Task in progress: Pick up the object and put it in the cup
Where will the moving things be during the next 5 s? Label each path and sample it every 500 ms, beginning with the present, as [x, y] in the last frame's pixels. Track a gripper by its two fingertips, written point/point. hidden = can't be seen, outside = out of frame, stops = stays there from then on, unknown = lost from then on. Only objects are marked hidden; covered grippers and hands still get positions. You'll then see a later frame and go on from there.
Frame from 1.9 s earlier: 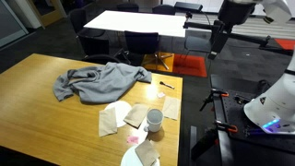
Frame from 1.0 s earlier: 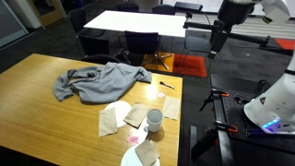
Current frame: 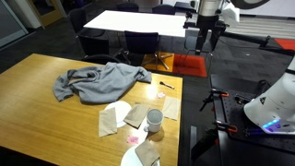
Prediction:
gripper: [200, 44]/[197, 54] [190, 51]/[187, 62] [184, 58]/[181, 69] [182, 65]/[176, 74] [182, 70]/[176, 79] [183, 72]/[176, 81] [182, 73]/[176, 81] [178, 74]/[172, 82] [175, 76]/[170, 84] [173, 77]/[168, 85] [171, 80]/[167, 86]

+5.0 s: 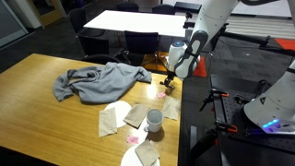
black and white marker: [167, 85] [167, 85] [166, 86] [163, 86] [159, 85] [155, 83] [150, 80] [147, 80] [144, 84] [140, 86] [140, 84]
gripper: [171, 80]/[167, 86] [170, 82]/[166, 86] [166, 85]/[166, 86] [165, 85]/[164, 86] [159, 85]/[158, 86] [154, 82]/[154, 83] [149, 79]/[149, 80] [145, 78]/[145, 80] [143, 84]/[142, 85] [139, 87]/[139, 88] [138, 84]/[138, 85]

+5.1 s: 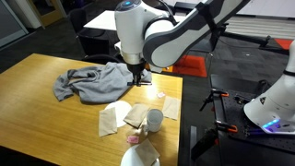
black and white marker: [140, 83] [140, 84] [137, 90] [135, 97] [132, 103] [128, 108] [132, 111] [137, 114] [145, 113] [152, 111] [157, 110]
gripper: [138, 83]/[138, 85] [138, 84]/[138, 86] [138, 91]/[138, 93] [135, 98]/[135, 99] [131, 103]/[132, 104] [127, 108]/[128, 109] [129, 113]/[131, 114] [137, 115]/[139, 115] [144, 114]/[146, 114] [151, 112]/[154, 112] [156, 111]/[158, 111]

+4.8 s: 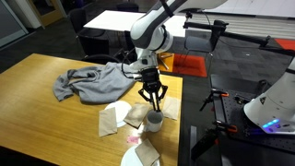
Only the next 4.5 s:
black and white marker: [157, 109] [156, 111] [156, 113] [156, 114] [156, 115] [158, 116] [153, 117] stops
gripper: [155, 111]/[158, 110] [155, 113]/[158, 113] [151, 117]/[153, 116] [152, 120]/[154, 119] [156, 119]/[158, 118] [159, 118]/[161, 118] [156, 120]/[166, 115] [152, 120]/[167, 112] [149, 118]/[165, 109] [147, 112]/[165, 102]

